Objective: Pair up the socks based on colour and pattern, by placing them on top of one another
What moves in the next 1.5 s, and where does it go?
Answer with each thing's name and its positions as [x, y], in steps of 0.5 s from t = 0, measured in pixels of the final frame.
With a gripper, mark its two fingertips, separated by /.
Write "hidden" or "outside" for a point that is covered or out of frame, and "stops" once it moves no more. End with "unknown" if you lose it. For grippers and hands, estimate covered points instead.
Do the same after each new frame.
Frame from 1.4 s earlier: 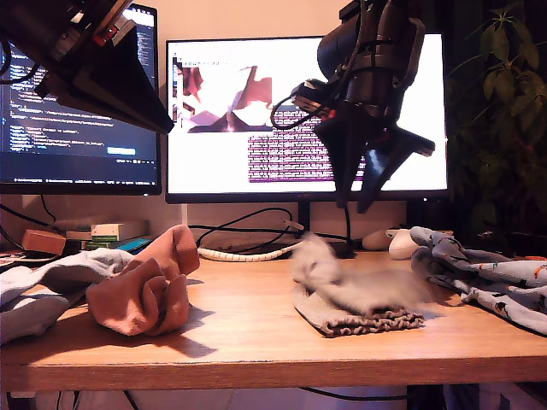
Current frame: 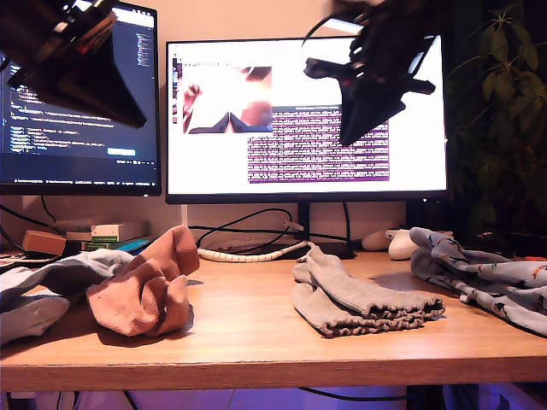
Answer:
left gripper: [139, 127]/[145, 121] [125, 137]/[129, 131] [79, 103]/[85, 97] [34, 74]/[40, 66]
right gripper: [341, 144]/[345, 146] [374, 108]/[379, 110] [457, 94]/[462, 97] outside

